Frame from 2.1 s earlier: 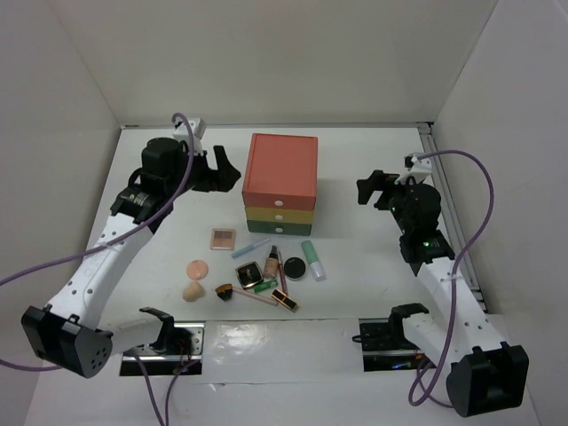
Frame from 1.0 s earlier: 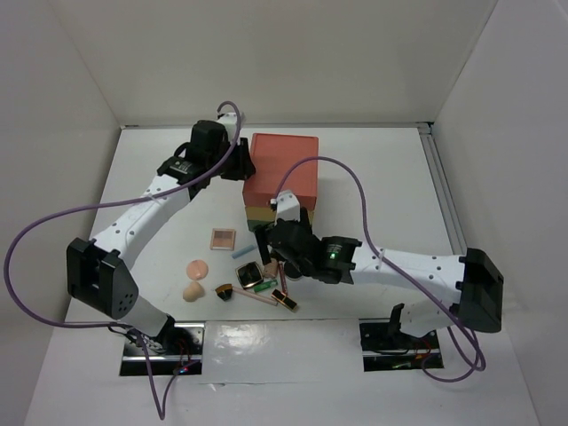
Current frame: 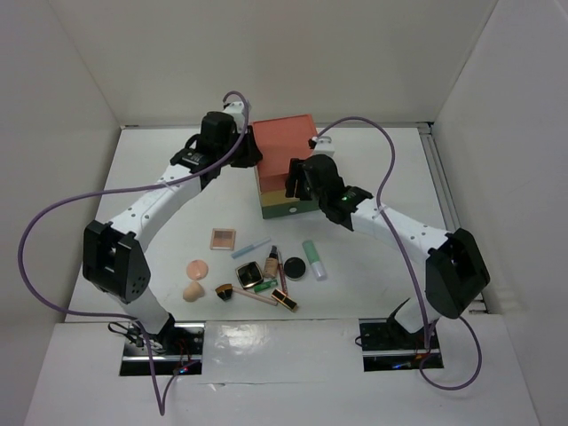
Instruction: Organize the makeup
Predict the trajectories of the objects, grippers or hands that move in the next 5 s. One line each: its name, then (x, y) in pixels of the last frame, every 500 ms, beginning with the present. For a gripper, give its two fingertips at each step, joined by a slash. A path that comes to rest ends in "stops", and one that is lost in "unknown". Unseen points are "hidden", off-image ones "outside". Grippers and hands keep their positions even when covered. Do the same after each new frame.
red drawer with white knob: (288, 173) (288, 171) (289, 170) (294, 175) (305, 191) (308, 199) stops
mint green tube with clear cap: (313, 260) (313, 260) (313, 260) (313, 260) (313, 260) (313, 260) (313, 260) (313, 260) (313, 260) (313, 262) (299, 270)
robot's left gripper: (257, 156)/(262, 157) (257, 155)/(262, 155) (256, 154)/(261, 154) (264, 156)/(264, 156) (271, 158)/(271, 158) (268, 156)/(273, 157) (236, 148)/(266, 151) (207, 218)/(237, 218) (199, 227)/(228, 225) (196, 231)/(226, 229) (195, 232)/(225, 229)
robot's right gripper: (287, 182)/(307, 182) (285, 182)/(299, 182) (289, 176)/(298, 177) (297, 181)/(303, 181) (309, 212)/(315, 211) (302, 234)/(324, 228) (302, 263)/(324, 251) (320, 281)/(339, 275) (310, 273)/(327, 265) (312, 270)/(321, 267) (304, 277)/(312, 271)

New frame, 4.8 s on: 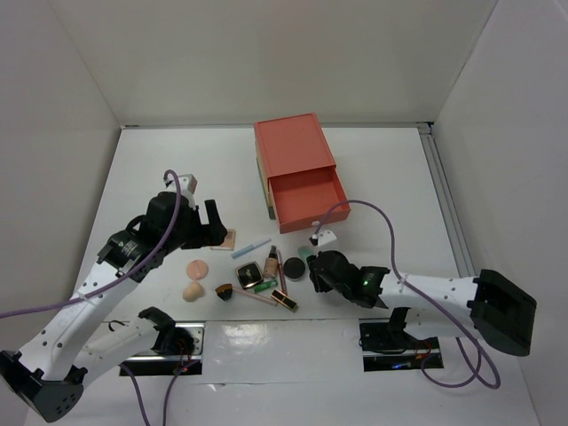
mint green tube with clear cap: (311, 264) (280, 279) (270, 212) (311, 196) (315, 202) (314, 213) stops
round powder jar with black lid: (294, 268) (293, 271) (293, 271) (293, 271) (293, 271) (293, 271) (293, 271) (293, 271) (294, 271) (315, 271) (324, 272)
slim red lip gloss: (282, 272) (280, 272) (280, 272) (280, 272) (280, 272) (280, 272) (280, 272) (280, 272) (280, 273) (300, 276) (307, 277)
robot's left gripper: (196, 232)/(225, 230) (195, 232)/(225, 229) (205, 234)/(234, 232) (218, 229)/(245, 229) (228, 229)/(252, 234) (232, 250)/(257, 255) (248, 268)/(273, 271) (262, 266)/(279, 266) (263, 265)/(276, 265) (263, 265)/(281, 264) (255, 265)/(269, 263)
robot's right gripper: (311, 276)/(320, 271) (288, 291)/(293, 282) (283, 214)/(289, 202) (322, 203)/(326, 193) (321, 198)/(325, 183) (320, 184)/(337, 156) (339, 155)/(372, 143) (343, 156)/(376, 148) stops

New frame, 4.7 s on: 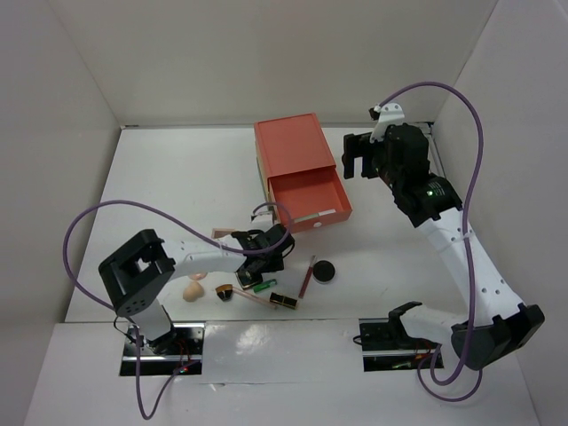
foundation bottle with black cap: hidden hidden hidden hidden hidden (321, 201) (322, 208) (323, 213) (324, 213) (320, 201) (320, 204)
robot's left gripper: (264, 266)/(278, 264) (238, 252)/(253, 250) (284, 185)/(299, 189) (310, 195)/(324, 202) (307, 187)/(333, 198) (255, 190)/(288, 197) (210, 250)/(242, 250) (211, 262)/(242, 260) stops
robot's right gripper: (344, 157)/(378, 149) (345, 157)/(380, 150) (364, 176)/(399, 179) (369, 197)/(404, 200) (359, 204)/(393, 204) (333, 230)/(360, 221) (312, 263)/(337, 251) (303, 283)/(329, 270) (302, 272)/(330, 260) (297, 254)/(327, 243) (324, 283)/(354, 277)

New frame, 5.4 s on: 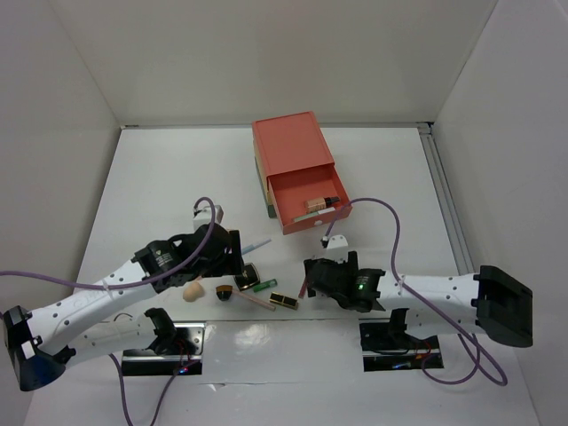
black square compact with gold trim: (246, 276) (246, 276) (246, 276) (246, 276) (246, 276) (246, 276) (246, 276) (248, 276) (249, 264) hidden hidden
slim red lip gloss: (307, 277) (302, 275) (291, 270) (284, 268) stops
robot's left gripper: (212, 264)/(242, 262) (212, 264)/(242, 262) (211, 266)/(241, 265) (215, 269)/(245, 268) (225, 272)/(254, 272) (237, 271)/(265, 272) (231, 280)/(260, 278) (232, 281)/(261, 276) (236, 276)/(261, 271) (238, 213)/(266, 206) (285, 194)/(313, 198)
robot's right gripper: (311, 280)/(341, 274) (309, 275)/(336, 270) (313, 275)/(334, 270) (272, 281)/(290, 265) (294, 197)/(317, 189) (294, 194)/(325, 185) (301, 183)/(333, 175) (306, 180)/(339, 172) (313, 177)/(348, 170) (331, 178)/(367, 176) (338, 180)/(374, 180)

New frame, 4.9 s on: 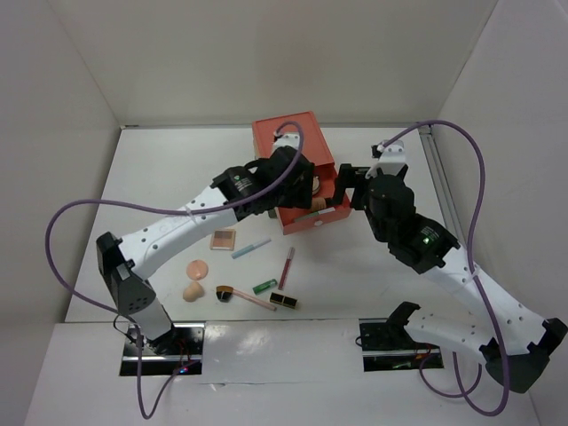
robot's left gripper: (280, 192)/(308, 195) (294, 196)/(322, 202) (289, 190)/(320, 197) (200, 218)/(230, 211) (215, 243)/(242, 240) (211, 237)/(238, 235) (213, 238)/(235, 236) (213, 207)/(237, 205) (284, 152)/(307, 160) (324, 166)/(345, 176) (311, 175)/(333, 185)
robot's right gripper: (338, 178)/(373, 178) (338, 183)/(373, 183) (337, 184)/(373, 183) (334, 184)/(370, 182) (343, 180)/(379, 181) (346, 178)/(382, 181) (346, 178)/(382, 180) (347, 177)/(383, 179) (353, 176)/(389, 179) stops

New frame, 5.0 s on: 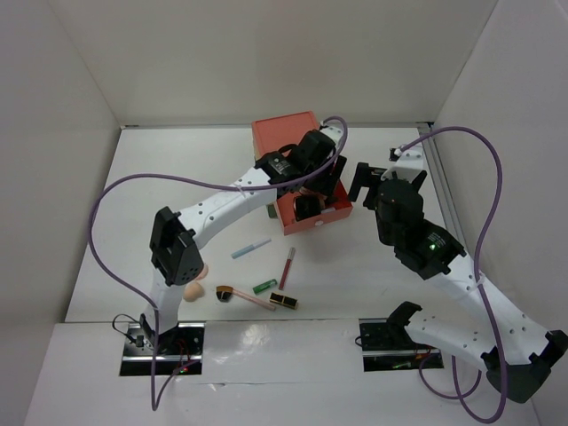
small three-drawer organizer: (293, 163) (293, 163) (293, 163) (293, 163) (294, 163) (291, 157) (290, 153) stops
red drawer with white knob: (310, 200) (310, 200) (310, 200) (310, 200) (310, 198) (306, 188) (299, 173) (294, 162) stops
round powder jar with black lid: (309, 185) (307, 185) (307, 185) (307, 185) (307, 185) (302, 175) (297, 164) hidden hidden hidden hidden
black square compact with gold trim: (307, 207) (305, 208) (305, 208) (305, 208) (305, 207) (301, 194) (292, 179) hidden hidden hidden hidden
robot's left gripper: (311, 175)/(333, 185) (309, 172)/(336, 184) (247, 135)/(278, 135) (247, 151)/(266, 148) (255, 150)/(269, 147) (255, 148)/(268, 145) (257, 146)/(264, 144) stops
robot's right gripper: (357, 175)/(394, 180) (356, 176)/(392, 179) (333, 184)/(368, 178) (315, 237)/(336, 223) (316, 238)/(331, 230) (311, 210)/(318, 207) (302, 191)/(309, 189) (293, 168)/(299, 166) (286, 178)/(305, 173) (289, 190)/(305, 185) (288, 182)/(302, 178)

